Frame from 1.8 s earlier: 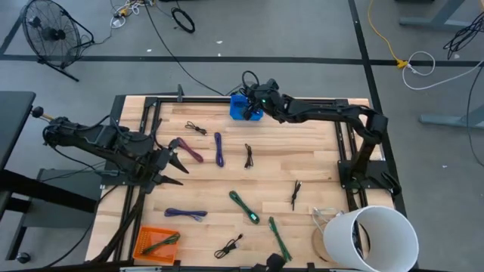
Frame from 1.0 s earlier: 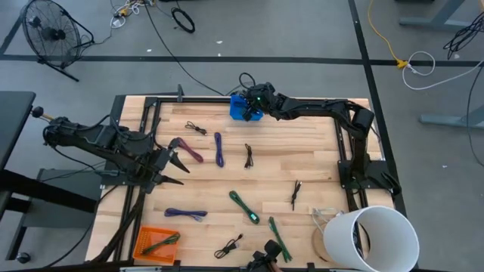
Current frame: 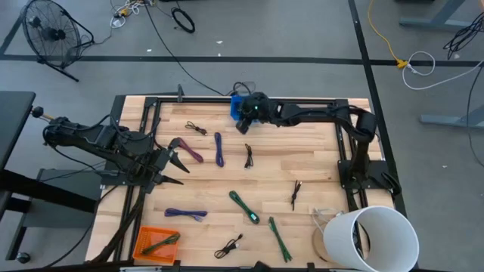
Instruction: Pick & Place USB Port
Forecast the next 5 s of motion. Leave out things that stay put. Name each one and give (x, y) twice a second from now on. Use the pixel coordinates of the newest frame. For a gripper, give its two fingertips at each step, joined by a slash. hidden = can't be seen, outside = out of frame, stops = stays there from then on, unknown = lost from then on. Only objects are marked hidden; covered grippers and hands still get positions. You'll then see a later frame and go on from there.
robot's right gripper: (236, 114)/(240, 109) (246, 150)/(251, 145) (248, 161)/(253, 157) (246, 160)/(253, 155) (243, 164)/(250, 159) (245, 163)/(245, 163) (236, 139)/(236, 139) (248, 106)/(249, 106) (252, 99)/(253, 99) (252, 105)/(253, 104) (251, 107)/(254, 103)

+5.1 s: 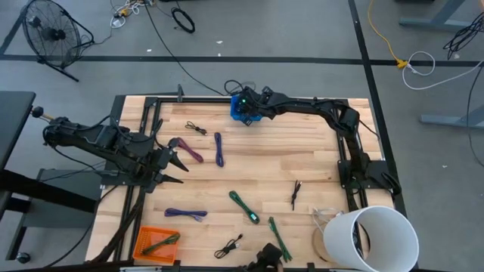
black USB cable: (296, 194) (296, 194) (296, 194) (296, 194) hidden hidden hidden hidden hidden hidden (284, 173)
robot's right gripper: (251, 107)/(255, 103) (250, 130)/(254, 125) (267, 174)/(271, 171) (285, 201)/(289, 198) (298, 203)/(305, 199) (299, 202)/(304, 200) (291, 205)/(296, 204) (289, 202)/(297, 200) (289, 201)/(297, 199) (295, 200)/(295, 200) (285, 182)/(285, 182)

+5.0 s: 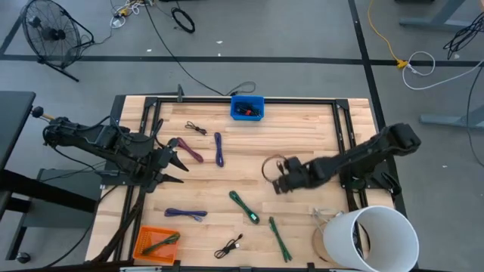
black USB cable: (284, 173) (270, 138) hidden hidden hidden hidden hidden hidden hidden hidden hidden
robot's left gripper: (188, 171)/(183, 182) (188, 171)/(183, 182) (189, 170)/(184, 181) (189, 170)/(184, 181) (191, 166)/(186, 177) (191, 166)/(187, 177) (191, 166)/(187, 177) (194, 149)/(194, 161) (212, 155)/(209, 165) (215, 159)/(212, 165) (217, 160)/(214, 165)
robot's right gripper: (285, 182)/(285, 182) (269, 144)/(269, 144) (258, 117)/(258, 117) (249, 105)/(249, 105) (252, 103)/(252, 103) (251, 107)/(253, 104) (247, 108)/(251, 103) (233, 132)/(237, 127) (241, 139)/(244, 135) stops

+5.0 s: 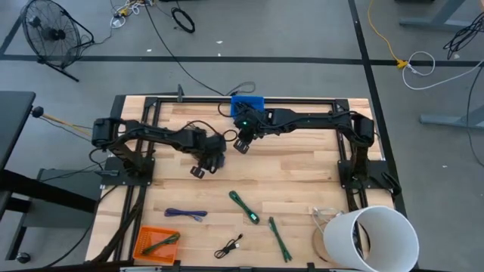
purple USB cable: (219, 150) hidden hidden hidden hidden (172, 209) hidden hidden hidden hidden (161, 247)
robot's left gripper: (217, 160)/(214, 165) (220, 161)/(214, 165) (223, 160)/(217, 164) (220, 161)/(220, 161) (219, 170)/(219, 170) (190, 206)/(190, 207) (183, 233)/(183, 234) (177, 244)/(177, 245) (170, 241)/(171, 242) (170, 238)/(171, 243) (176, 213)/(176, 217)
robot's right gripper: (239, 136)/(241, 132) (237, 135)/(239, 131) (241, 136)/(243, 132) (241, 136)/(243, 132) (246, 131)/(248, 127) (247, 126)/(250, 122) (244, 124)/(247, 120) (244, 124)/(246, 120) stops

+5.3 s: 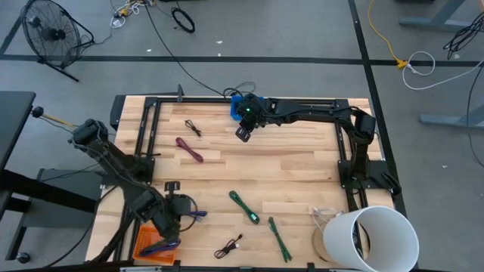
purple USB cable: (186, 214) (186, 214) (186, 214) (186, 214) (185, 214) (175, 220) (158, 241) stops
robot's left gripper: (184, 206)/(183, 214) (187, 204)/(187, 215) (189, 207)/(189, 218) (188, 209)/(188, 217) (188, 208)/(188, 209) (177, 224)/(177, 225) (158, 243)/(158, 244) (154, 251)/(155, 252) (156, 246)/(156, 247) (158, 238)/(158, 239) (158, 240)/(160, 244)

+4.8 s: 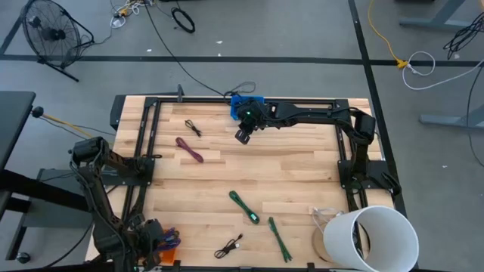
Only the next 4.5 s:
robot's left gripper: (157, 241)/(159, 244) (156, 230)/(158, 236) (162, 196)/(164, 200) (171, 167)/(172, 170) (181, 161)/(181, 163) (184, 154)/(185, 156) (192, 152)/(191, 154) (190, 151)/(189, 154) (194, 148)/(192, 154) (196, 153)/(196, 153)
robot's right gripper: (239, 126)/(241, 122) (238, 126)/(241, 122) (236, 126)/(238, 122) (235, 127)/(238, 123) (233, 126)/(235, 122) (230, 130)/(232, 126) (230, 133)/(232, 129) (229, 138)/(231, 133) stops

